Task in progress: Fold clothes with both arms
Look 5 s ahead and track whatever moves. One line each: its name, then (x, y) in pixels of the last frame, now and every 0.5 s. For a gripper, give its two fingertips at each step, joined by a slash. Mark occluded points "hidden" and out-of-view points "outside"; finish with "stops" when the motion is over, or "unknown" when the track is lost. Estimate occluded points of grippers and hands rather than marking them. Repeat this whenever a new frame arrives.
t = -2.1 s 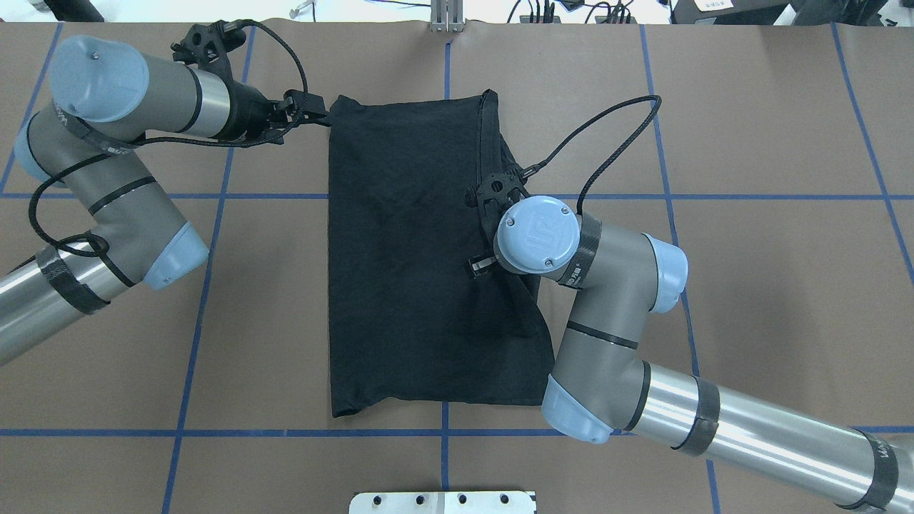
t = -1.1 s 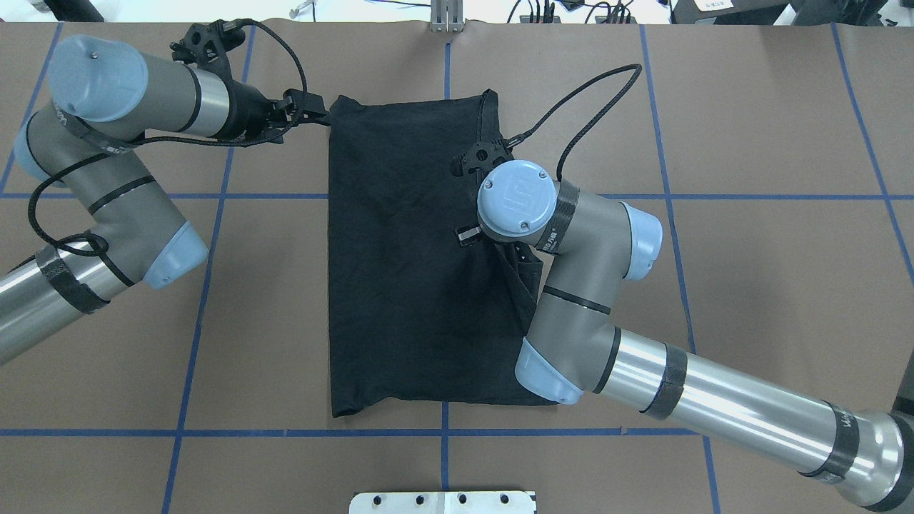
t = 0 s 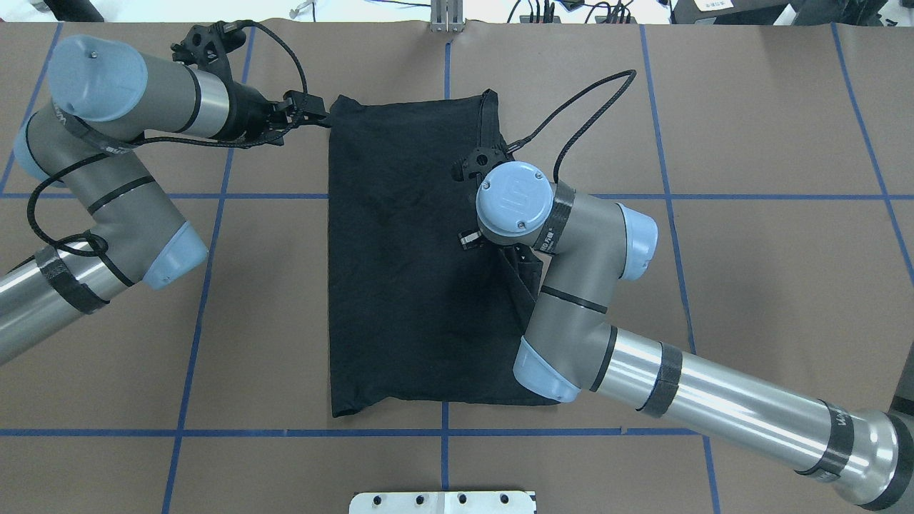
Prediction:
robot's right gripper: (491, 237)/(506, 230) (496, 236)/(500, 234) (497, 233)/(498, 233) (523, 236)/(523, 236) (535, 239)/(535, 238) (523, 236)/(552, 226) (511, 234)/(559, 217) (510, 220)/(557, 203) (510, 214)/(557, 198) (536, 192)/(582, 176) (564, 172)/(609, 156)

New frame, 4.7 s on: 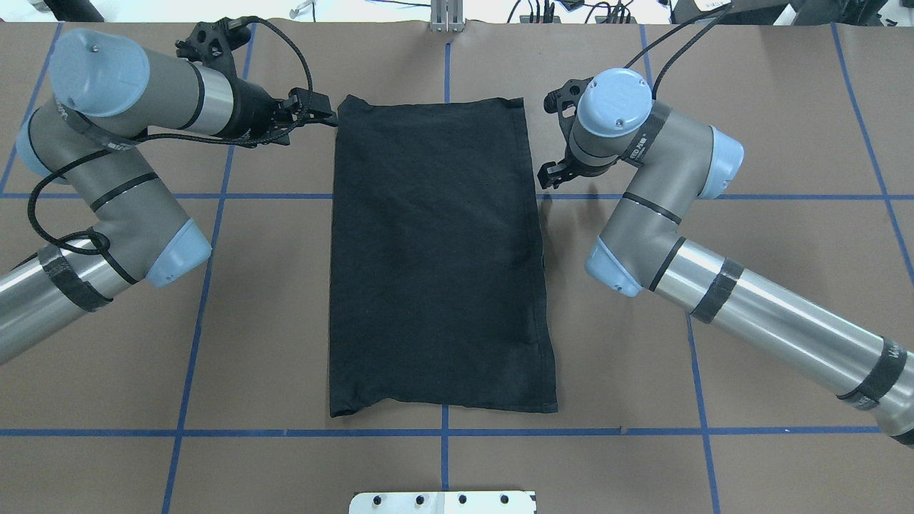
robot's left gripper: (291, 138)/(335, 121) (293, 136)/(337, 119) (295, 133)/(339, 116) (275, 177)/(318, 157) (292, 257)/(333, 232) (313, 341)/(355, 317) (311, 384)/(354, 362) (321, 402)/(361, 384) (328, 413)/(364, 397) stops
robot's right gripper: (555, 184)/(600, 167) (557, 164)/(603, 148) (539, 151)/(587, 144) (538, 175)/(589, 185) (524, 232)/(574, 247) (517, 260)/(565, 276) stops

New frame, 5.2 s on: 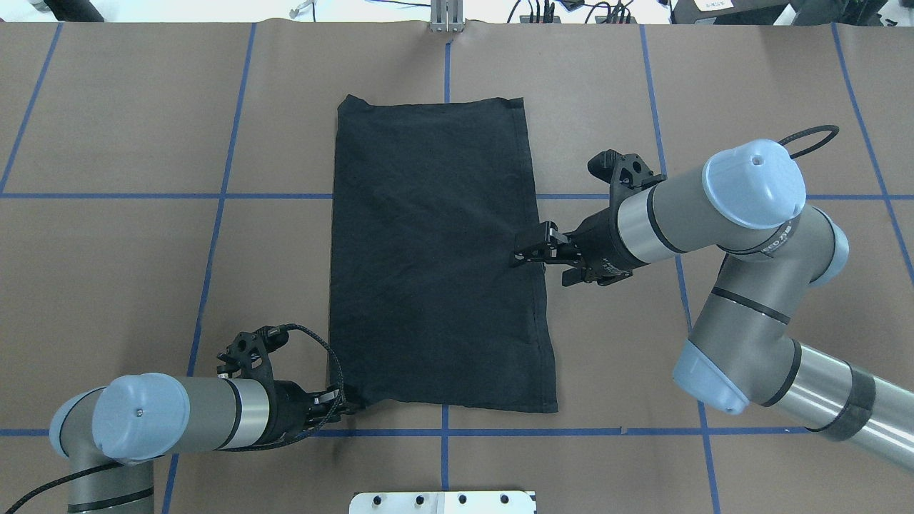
robot's left gripper: (340, 413)/(365, 402) (345, 410)/(360, 403) (341, 407)/(359, 399) (338, 403)/(359, 395) (348, 399)/(353, 397) (355, 397)/(356, 397) (361, 396)/(362, 395) stops
robot's right gripper: (512, 262)/(561, 279) (513, 262)/(562, 279) (513, 262)/(562, 279) (513, 262)/(562, 279) (514, 263)/(562, 280) (509, 283)/(557, 306) (502, 334)/(551, 360) (497, 354)/(548, 378) (501, 359)/(554, 381) (503, 368)/(556, 387) (506, 374)/(559, 392)

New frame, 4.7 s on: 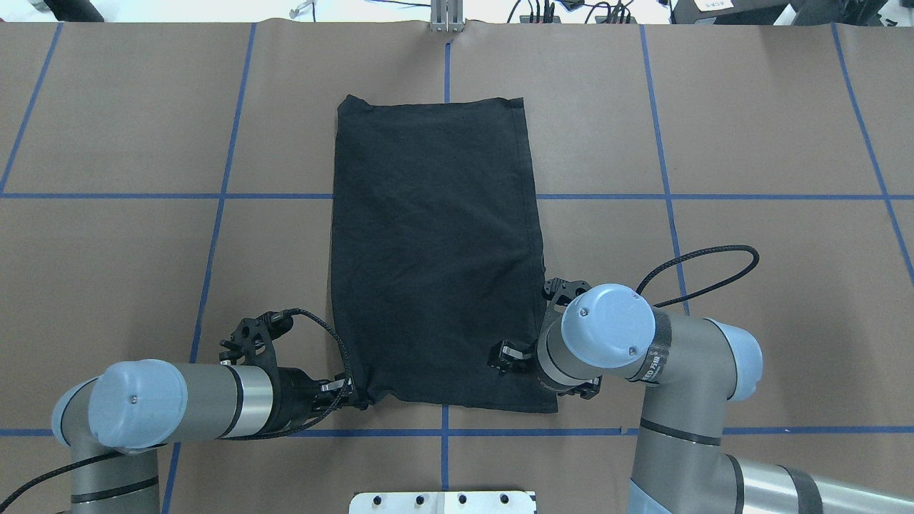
black garment: (440, 256) (440, 256) (440, 256) (440, 256) (440, 256) (440, 256) (440, 256) (440, 255) (440, 254) (451, 279) (461, 304)
robot's left gripper: (363, 396)/(364, 395) (363, 396)/(364, 396) (362, 396)/(364, 396) (363, 396)/(364, 396) (365, 396)/(366, 395) (365, 396)/(367, 395) (365, 395)/(366, 394) (367, 390)/(368, 390) (365, 386)/(366, 386) (361, 393)/(362, 392) (359, 418)/(360, 418)
robot's right gripper: (505, 370)/(558, 388) (507, 377)/(560, 394) (507, 378)/(560, 395) (512, 381)/(560, 397) (517, 384)/(555, 396) (522, 386)/(547, 394) (532, 386)/(534, 387) (526, 382)/(528, 382) (538, 387)/(540, 388) (562, 426)/(564, 427) (560, 455)/(562, 456)

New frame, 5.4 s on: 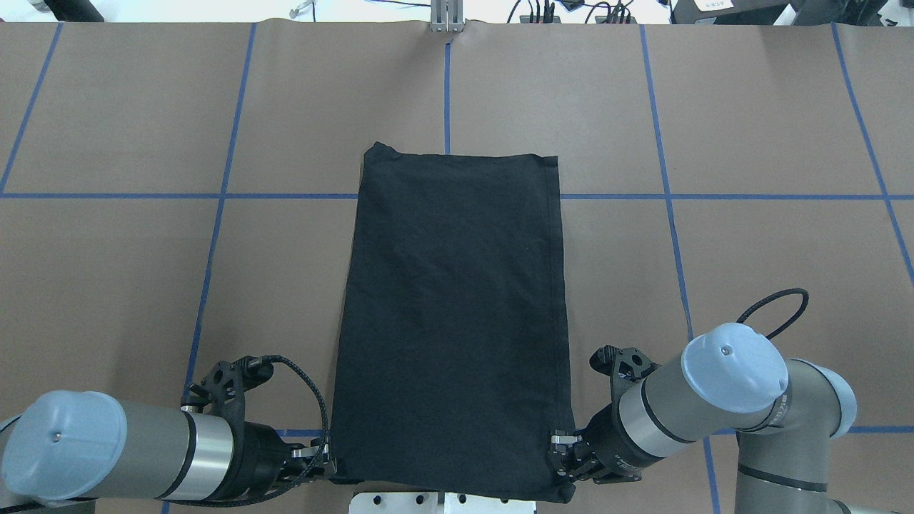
black garment: (454, 324) (450, 345) (451, 326) (453, 298) (448, 266) (448, 259) (448, 256) (448, 247) (448, 244) (447, 239) (445, 235)
robot's left gripper: (345, 466)/(346, 465) (347, 501)/(348, 501) (362, 449)/(363, 448) (368, 338)/(369, 337) (352, 225)/(353, 225) (350, 199)/(351, 199) (353, 185)/(354, 184) (350, 169)/(351, 168) (357, 164)/(358, 163) (361, 158)/(362, 158) (357, 155)/(358, 154)
robot's right gripper: (557, 477)/(559, 478) (560, 491)/(562, 492) (562, 424)/(564, 424) (556, 330)/(558, 331) (542, 239)/(544, 241) (540, 205)/(541, 206) (537, 182)/(539, 183) (541, 166)/(542, 167) (538, 167)/(540, 168) (542, 170)/(543, 172) (546, 170)/(548, 172)

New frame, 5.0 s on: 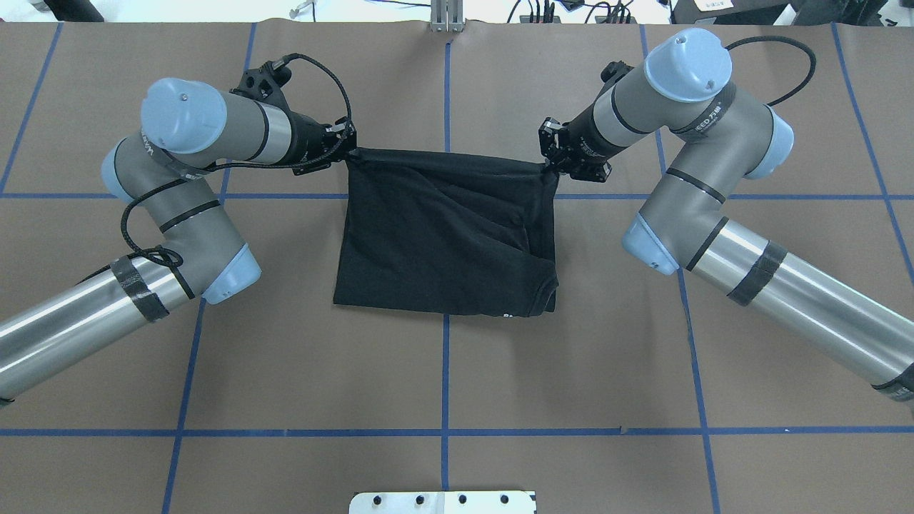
robot's left gripper: (357, 155)/(358, 154) (351, 156)/(372, 141) (326, 143)/(364, 115) (315, 143)/(353, 115) (305, 148)/(343, 123) stops
robot's right gripper: (546, 171)/(548, 172) (533, 149)/(561, 171) (522, 133)/(563, 165) (512, 149)/(557, 164) (491, 180)/(537, 176) (490, 201)/(525, 192) (499, 211)/(516, 205) (501, 207)/(516, 202) (497, 211)/(515, 205) (500, 213)/(508, 210) (502, 205)/(503, 205)

